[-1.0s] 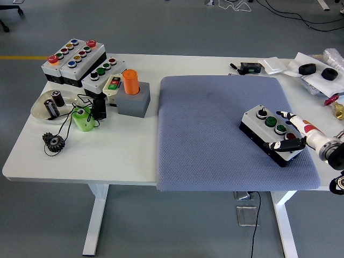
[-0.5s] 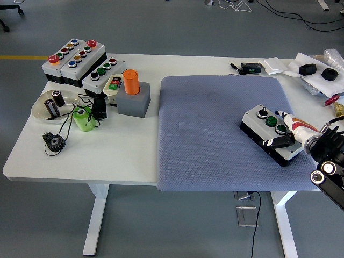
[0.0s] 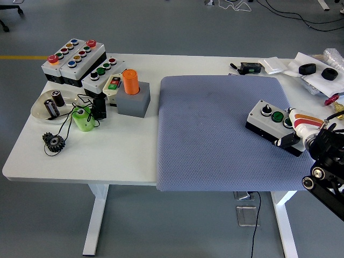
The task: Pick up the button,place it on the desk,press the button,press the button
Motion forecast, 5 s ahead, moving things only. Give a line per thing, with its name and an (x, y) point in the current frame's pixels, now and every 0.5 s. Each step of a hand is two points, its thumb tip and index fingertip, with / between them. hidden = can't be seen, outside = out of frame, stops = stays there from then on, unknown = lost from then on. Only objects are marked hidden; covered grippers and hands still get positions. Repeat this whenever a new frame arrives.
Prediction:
grey four-button control box: (277, 128) (254, 103) (229, 132) (228, 136) (232, 141) (230, 140) stops
white five-fingered robot hand: (274, 143)/(286, 110) (252, 122)/(264, 85) (231, 150)/(225, 114) (231, 153)/(222, 117) (235, 158)/(226, 123) (233, 154)/(222, 116) (241, 135)/(234, 92) (250, 126)/(249, 89) (252, 136)/(251, 123) (250, 141)/(250, 131) (252, 136)/(249, 124)

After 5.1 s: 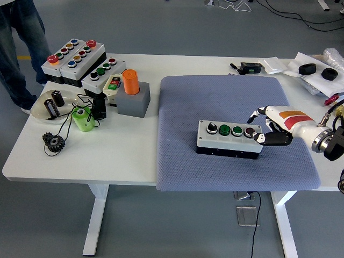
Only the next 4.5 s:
white five-fingered robot hand: (253, 135)/(249, 122) (240, 135)/(238, 128) (238, 140)/(237, 131) (247, 105)/(245, 95) (259, 79)/(260, 63) (309, 75)/(291, 55) (316, 73)/(296, 61) (317, 74)/(297, 63) stops

